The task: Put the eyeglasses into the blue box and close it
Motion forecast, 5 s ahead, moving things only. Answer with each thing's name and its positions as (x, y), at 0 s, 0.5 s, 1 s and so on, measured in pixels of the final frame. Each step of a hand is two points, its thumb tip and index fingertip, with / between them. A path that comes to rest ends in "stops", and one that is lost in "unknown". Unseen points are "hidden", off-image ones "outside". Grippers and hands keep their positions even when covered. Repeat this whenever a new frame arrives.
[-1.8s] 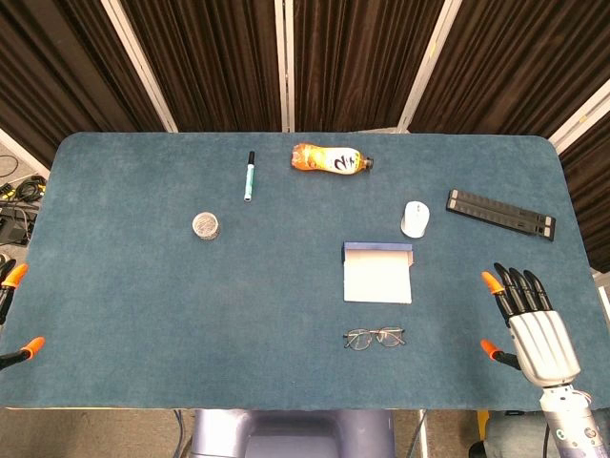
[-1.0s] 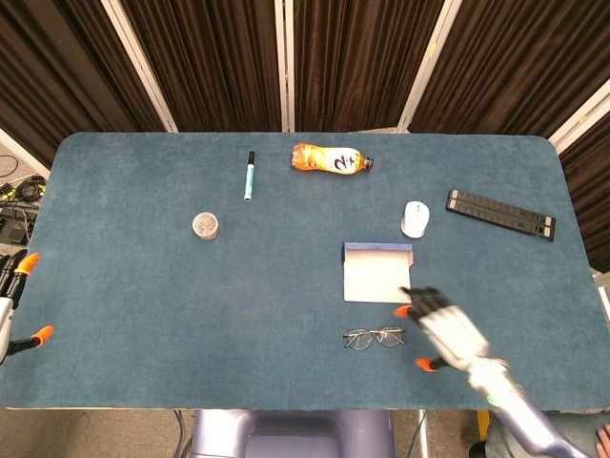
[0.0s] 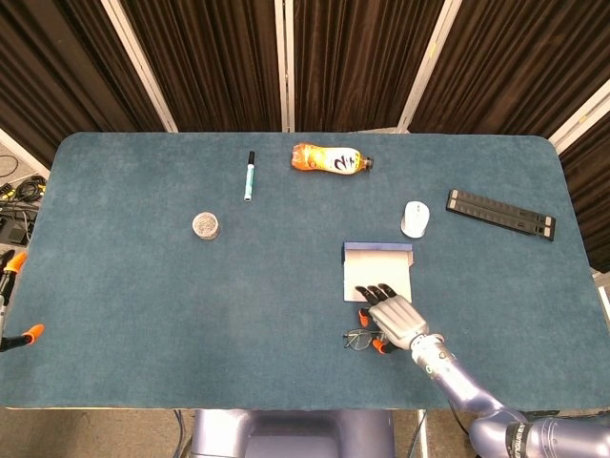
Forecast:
wire-frame eyeglasses: (375, 338) (375, 338) (375, 340) (375, 336) (374, 310) (376, 276) (379, 262) (379, 261) (379, 260) (382, 258) (383, 257)
right robot hand: (374, 341)/(365, 325) (377, 339)/(371, 329) (377, 339)/(374, 333) (374, 335)/(373, 331) (374, 308)/(373, 305) (377, 277)/(376, 273) (379, 268)/(376, 253) (378, 270)/(367, 229) (376, 267)/(362, 215) (381, 259)/(367, 208) (383, 264)/(367, 210)

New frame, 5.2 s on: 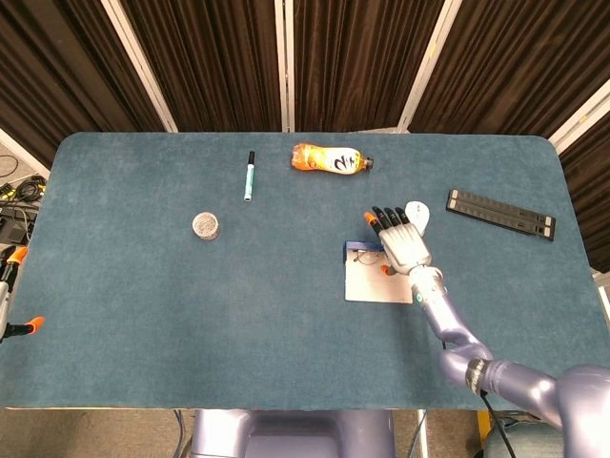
wire-frame eyeglasses: (383, 257) (383, 257) (383, 256) (383, 255) (381, 254) (381, 253) (379, 249) (378, 249) (375, 288) hidden hidden
blue box with white lining: (379, 272) (379, 272) (379, 272) (379, 271) (377, 269) (377, 267) (376, 258) (376, 256) (376, 289) (374, 304) (373, 306)
right robot hand: (382, 267)/(366, 213) (383, 301)/(359, 249) (382, 304)/(356, 255) (383, 303)/(358, 255) (382, 302)/(360, 259) (382, 299)/(366, 264) (379, 283)/(369, 265) (379, 279)/(373, 267) (389, 298)/(380, 289) (386, 311)/(374, 302) (383, 312)/(366, 294)

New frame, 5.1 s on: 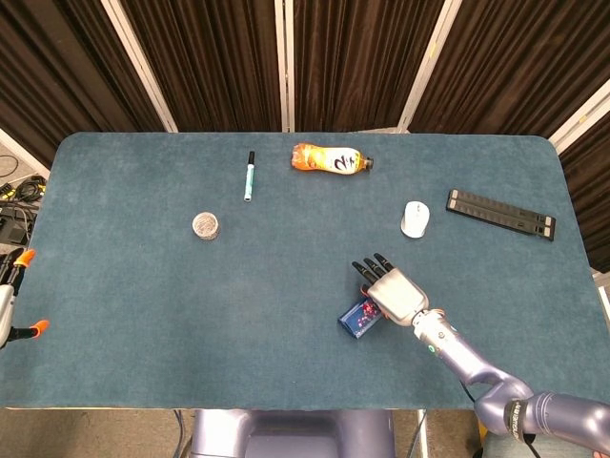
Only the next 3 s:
right robot hand: (382, 311)/(364, 291) (390, 316)/(352, 274) (397, 325)/(359, 287) (384, 324)/(354, 294) (394, 323)/(361, 283) (433, 323)/(417, 267) (457, 323)/(451, 257)

